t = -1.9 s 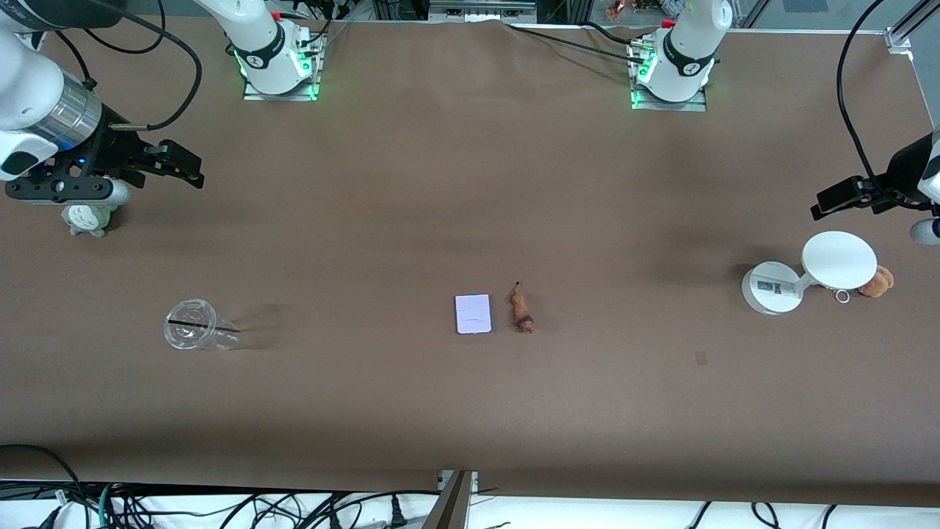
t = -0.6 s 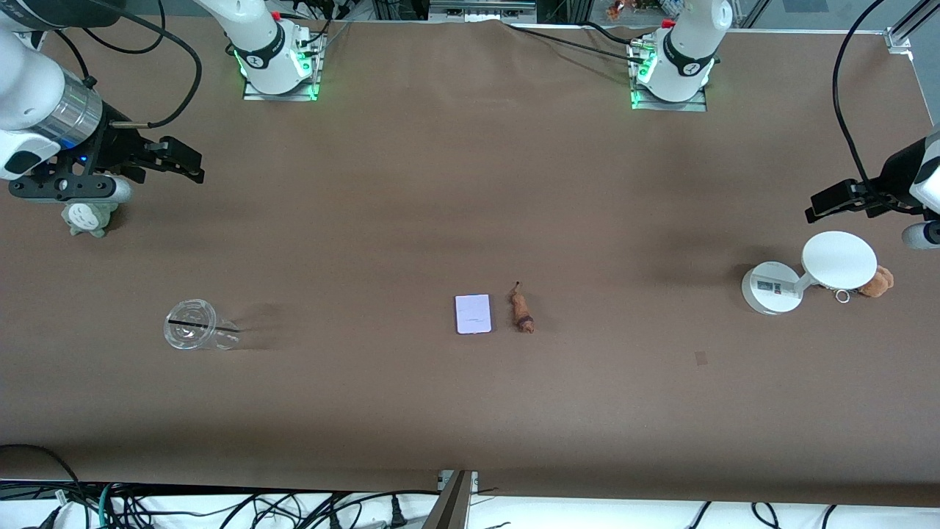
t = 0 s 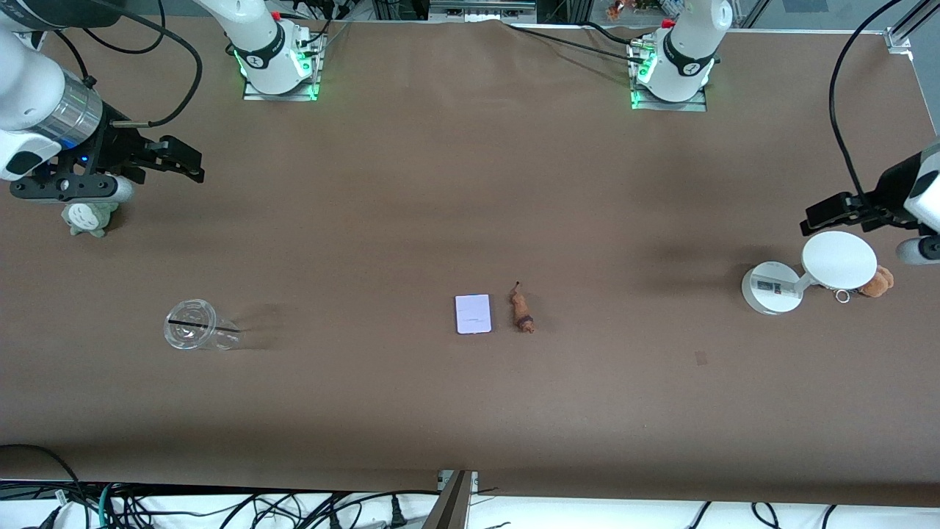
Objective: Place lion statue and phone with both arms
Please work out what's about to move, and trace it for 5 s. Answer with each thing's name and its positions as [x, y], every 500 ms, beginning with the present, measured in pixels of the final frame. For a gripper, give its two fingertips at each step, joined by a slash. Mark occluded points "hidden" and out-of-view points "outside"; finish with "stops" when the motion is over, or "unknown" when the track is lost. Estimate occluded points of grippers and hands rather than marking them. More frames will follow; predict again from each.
robot's left gripper: [804, 229]/[859, 225] [748, 235]/[804, 237] [632, 278]/[681, 276] [529, 300]/[572, 299] [512, 306]/[553, 304] [507, 314]/[547, 312] [503, 315]/[536, 313] [521, 326]/[536, 325] [582, 347]/[598, 346] [645, 323]/[661, 324] [706, 299]/[722, 301]
robot's right gripper: [146, 179]/[199, 179] [146, 180]/[199, 178] [146, 180]/[199, 178] [147, 182]/[200, 180] [154, 201]/[206, 200] [172, 213]/[224, 211] [242, 241]/[290, 242] [261, 262]/[310, 263] [327, 285]/[374, 285] [397, 296]/[441, 295] [440, 301]/[481, 300]

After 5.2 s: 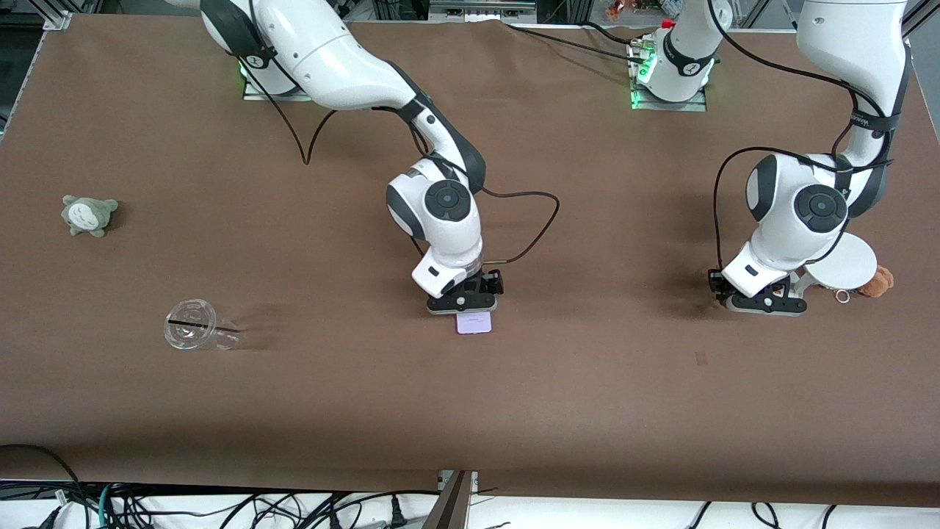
lavender phone: [473, 313] [473, 313] [473, 313] [470, 314] [463, 319] [449, 325] [350, 347] [295, 357] [293, 352] [298, 345] [298, 345]
robot's left gripper: [717, 296]/[734, 298] [718, 291]/[734, 292] [718, 290]/[735, 291] [710, 287]/[753, 290] [708, 270]/[756, 270] [761, 230]/[818, 228] [795, 217]/[850, 210] stops
robot's right gripper: [447, 301]/[487, 300] [451, 310]/[490, 307] [452, 312]/[491, 308] [451, 313]/[490, 310] [455, 316]/[488, 313] [431, 327]/[466, 324] [322, 354]/[359, 351] [269, 356]/[304, 357] [281, 347]/[314, 348] [276, 340]/[314, 340] [246, 316]/[288, 318]

